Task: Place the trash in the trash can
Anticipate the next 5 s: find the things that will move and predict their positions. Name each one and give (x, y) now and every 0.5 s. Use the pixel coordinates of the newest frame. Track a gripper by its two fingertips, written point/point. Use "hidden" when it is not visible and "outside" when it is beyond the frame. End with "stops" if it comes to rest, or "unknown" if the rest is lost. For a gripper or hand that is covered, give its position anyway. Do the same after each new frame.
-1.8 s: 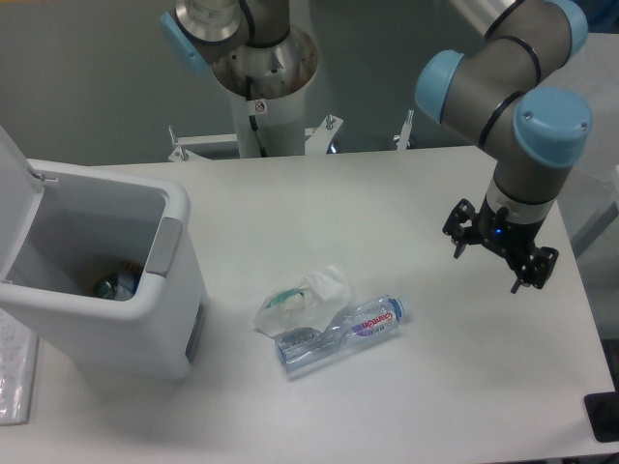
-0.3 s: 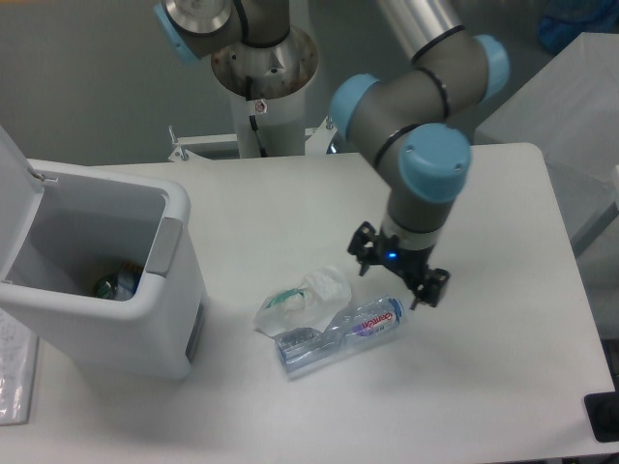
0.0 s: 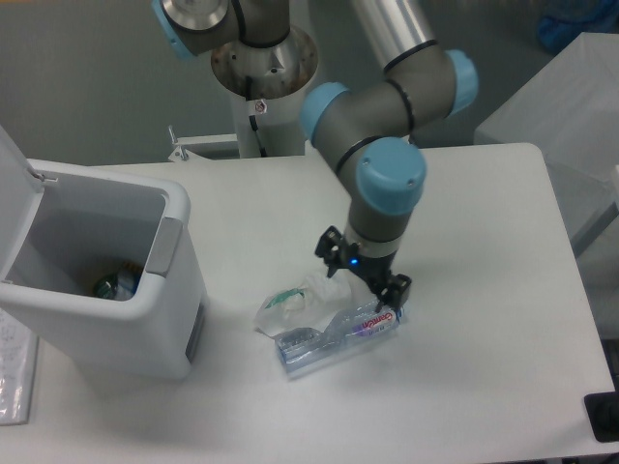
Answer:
crumpled white plastic wrapper: (304, 302) (304, 302) (304, 302) (300, 306) (298, 307) (295, 308) (281, 314) (245, 316) (165, 282) (81, 255) (101, 266)
gripper: (378, 305)/(334, 273) (334, 326)/(291, 294) (329, 334)/(287, 304) (307, 319)/(300, 314) (302, 313)/(302, 313) (310, 302)/(310, 302) (310, 303)/(310, 303) (284, 306)/(284, 306) (208, 244)/(208, 244) (102, 231)/(102, 231) (140, 259)/(82, 201)

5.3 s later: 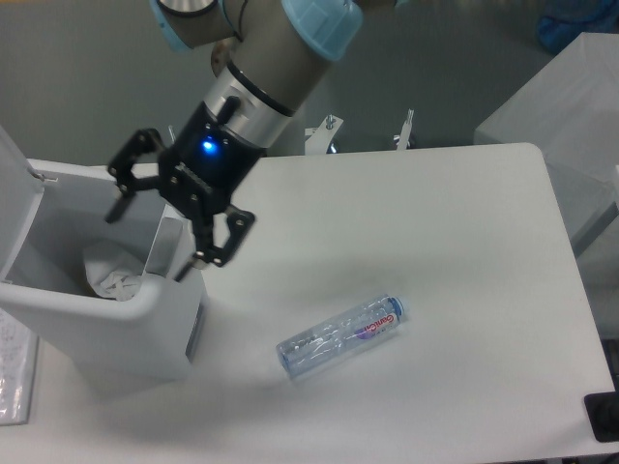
clear plastic water bottle: (341, 337) (341, 337) (341, 337) (341, 337) (341, 337) (341, 337) (339, 335) (334, 329) (335, 332) (315, 335) (292, 334)
gripper: (170, 274)/(109, 220) (288, 321)/(221, 284) (360, 356)/(299, 321) (366, 373)/(318, 336) (341, 364)/(301, 327) (322, 370)/(285, 332) (316, 371)/(285, 342) (314, 375)/(289, 353) (315, 381)/(288, 358) (325, 376)/(290, 351) (309, 362)/(266, 332)

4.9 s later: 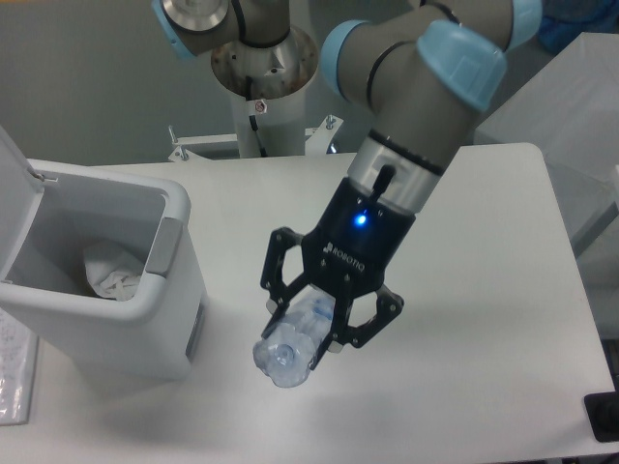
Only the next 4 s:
clear plastic water bottle: (296, 337) (250, 302) (177, 256) (110, 229) (72, 228) (74, 266) (80, 288) stops
gripper: (314, 365)/(271, 336) (282, 327)/(236, 293) (200, 266)/(156, 219) (98, 252)/(61, 204) (54, 250)/(22, 203) (61, 240)/(24, 173) (95, 241)/(50, 170) (240, 277)/(175, 231) (365, 280)/(293, 253)

